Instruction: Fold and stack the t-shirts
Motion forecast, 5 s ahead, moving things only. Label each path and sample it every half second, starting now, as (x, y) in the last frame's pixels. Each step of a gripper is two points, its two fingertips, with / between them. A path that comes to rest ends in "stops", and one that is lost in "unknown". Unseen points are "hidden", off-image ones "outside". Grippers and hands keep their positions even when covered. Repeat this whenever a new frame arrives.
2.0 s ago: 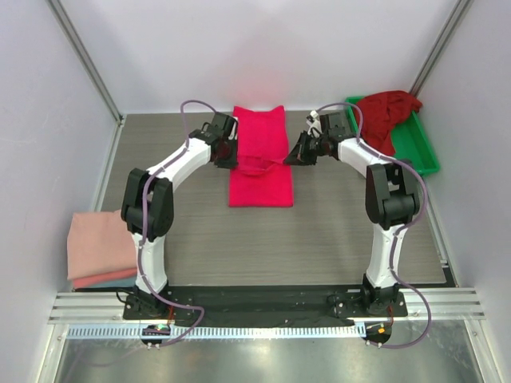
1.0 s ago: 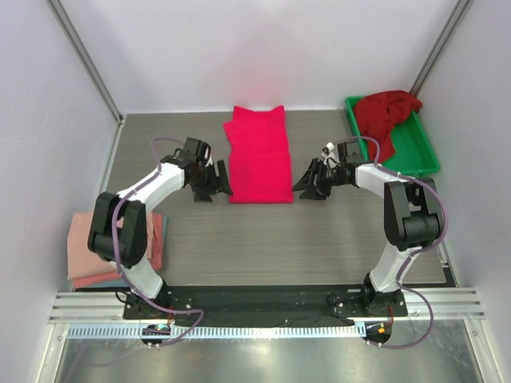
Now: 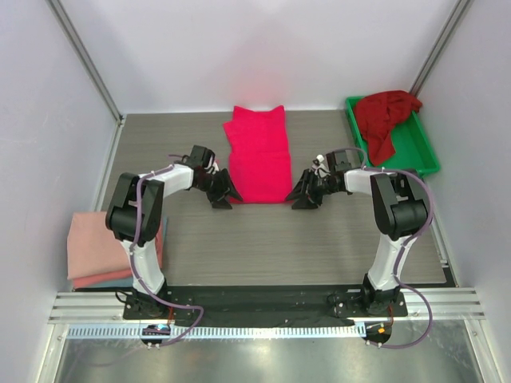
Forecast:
bright pink t-shirt: (259, 156) (261, 159) (262, 162) (263, 166) (262, 170) (263, 160) (264, 152) (264, 152) (265, 152) (268, 153) (259, 168)
robot's left gripper: (232, 207)/(242, 200) (231, 204)/(238, 199) (232, 197)/(233, 197) (230, 190)/(230, 190) (227, 187)/(227, 187) (234, 125)/(240, 123) (222, 144)/(236, 141) (220, 152)/(232, 145) (239, 146)/(245, 139) (248, 152)/(253, 146) (257, 164)/(259, 162)
robot's right gripper: (286, 200)/(292, 207) (285, 199)/(289, 203) (289, 201)/(289, 201) (297, 202)/(297, 202) (297, 195)/(297, 195) (291, 129)/(294, 131) (290, 135)/(296, 139) (280, 143)/(286, 146) (280, 151)/(287, 152) stops

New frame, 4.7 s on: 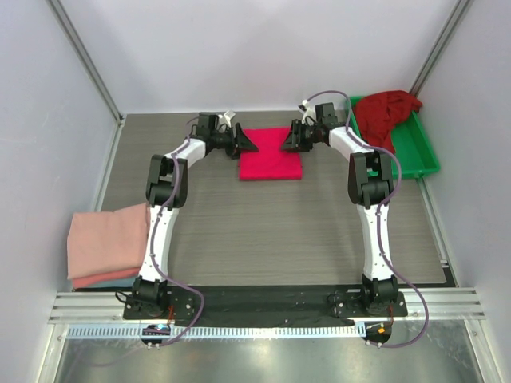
bright pink t-shirt: (270, 154) (249, 180) (228, 207) (203, 223) (177, 231) (156, 222) (138, 217) (130, 218) (124, 227) (117, 234) (109, 231)
robot's left gripper: (254, 156)/(259, 151) (250, 172)/(251, 171) (220, 192)/(222, 192) (192, 221)/(195, 221) (169, 225)/(172, 226) (147, 215)/(150, 216) (119, 209)/(123, 210) (110, 214)/(114, 215) (99, 228)/(103, 229) (92, 242)/(96, 242) (84, 227)/(89, 228)
robot's right gripper: (281, 150)/(287, 151) (286, 150)/(292, 152) (310, 141)/(316, 143) (312, 153)/(319, 153) (317, 166)/(324, 165) (316, 172)/(323, 172) (316, 173)/(323, 172) (315, 172)/(322, 172) (315, 173)/(322, 172) (315, 174)/(322, 174) (315, 179)/(322, 179)

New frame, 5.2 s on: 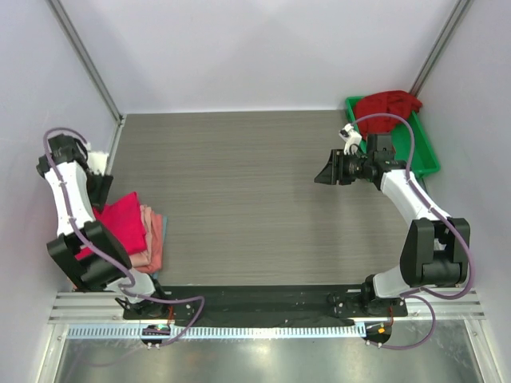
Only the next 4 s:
robot's left gripper: (82, 209)/(101, 212) (126, 150)/(157, 152) (135, 170)/(158, 172) (129, 191)/(143, 195) (133, 197)/(139, 199) (134, 203)/(135, 203) (143, 202)/(143, 202) (136, 192)/(150, 200) (151, 140)/(178, 148)
robot's right gripper: (315, 180)/(322, 179) (316, 179)/(330, 178) (312, 169)/(324, 168) (303, 168)/(312, 168) (302, 165)/(312, 164) (302, 171)/(311, 170) (303, 173)/(312, 171) (304, 175)/(313, 173) (306, 165)/(325, 160)

